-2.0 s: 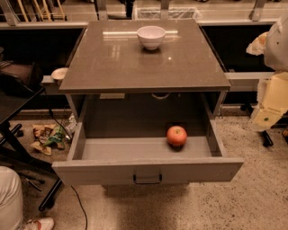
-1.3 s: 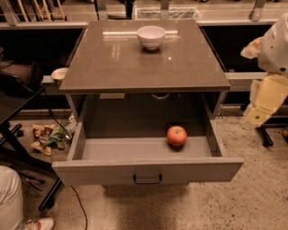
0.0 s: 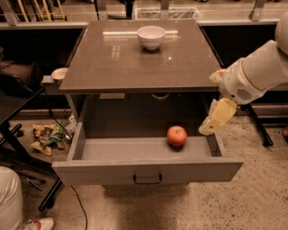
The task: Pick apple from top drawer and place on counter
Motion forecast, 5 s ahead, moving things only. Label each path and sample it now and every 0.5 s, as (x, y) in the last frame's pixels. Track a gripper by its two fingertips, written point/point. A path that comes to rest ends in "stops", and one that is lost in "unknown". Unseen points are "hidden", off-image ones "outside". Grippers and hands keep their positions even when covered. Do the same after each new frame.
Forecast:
red apple: (177, 136) (177, 136) (177, 136) (177, 136) (177, 136) (177, 136) (177, 136) (177, 136) (176, 134) (179, 131) (190, 124)
robot gripper: (202, 132)/(210, 78) (197, 140)/(206, 90) (193, 148)/(202, 102) (184, 149)/(195, 106) (177, 149)/(189, 108) (175, 149)/(187, 111) (174, 150)/(186, 113) (172, 146)/(180, 122) (171, 143)/(177, 123) (174, 141)/(179, 119) (186, 136)/(189, 112)

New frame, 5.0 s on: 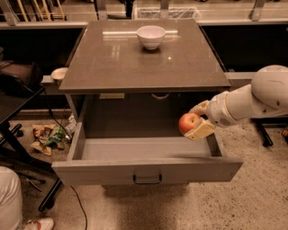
red apple: (190, 124) (191, 119) (197, 102) (197, 85) (195, 78) (192, 70) (190, 59) (186, 60) stops
robot gripper: (186, 136)/(189, 112) (186, 130)/(189, 107) (192, 114)/(196, 91) (192, 96)/(196, 75) (189, 88)/(195, 68) (184, 77)/(191, 60) (181, 65)/(189, 51) (177, 65)/(185, 53) (175, 65)/(184, 53) (175, 65)/(184, 53) (174, 64)/(186, 50)

